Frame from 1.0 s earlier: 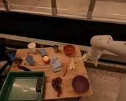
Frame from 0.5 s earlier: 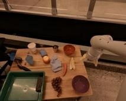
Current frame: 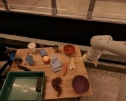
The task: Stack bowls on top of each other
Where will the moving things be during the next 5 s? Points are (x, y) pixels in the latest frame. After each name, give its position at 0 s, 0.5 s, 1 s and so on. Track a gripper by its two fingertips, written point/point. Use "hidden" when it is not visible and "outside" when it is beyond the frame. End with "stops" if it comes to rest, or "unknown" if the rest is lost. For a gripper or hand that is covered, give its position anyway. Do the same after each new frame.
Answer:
robot's right gripper: (82, 61)/(96, 65) (82, 61)/(96, 65) (82, 61)/(96, 65) (79, 54)/(94, 57) (75, 45)/(89, 49) (74, 45)/(88, 49) (73, 48)/(85, 52) (71, 49)/(82, 53) (71, 48)/(82, 53) (72, 47)/(82, 53) (71, 48)/(80, 54)

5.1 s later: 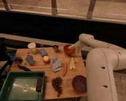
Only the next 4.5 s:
red bowl: (69, 50) (69, 50) (67, 51) (68, 50) (71, 57) (73, 63) (74, 67) (77, 76) (80, 80) (81, 80)
robot's right gripper: (70, 48)/(79, 54) (70, 50)/(75, 54) (73, 52)/(73, 53) (75, 51)/(76, 52) (78, 59)/(79, 60) (81, 65)/(81, 65) (81, 67)/(82, 67) (86, 79)/(87, 80) (85, 81)/(92, 85) (83, 79)/(95, 87)

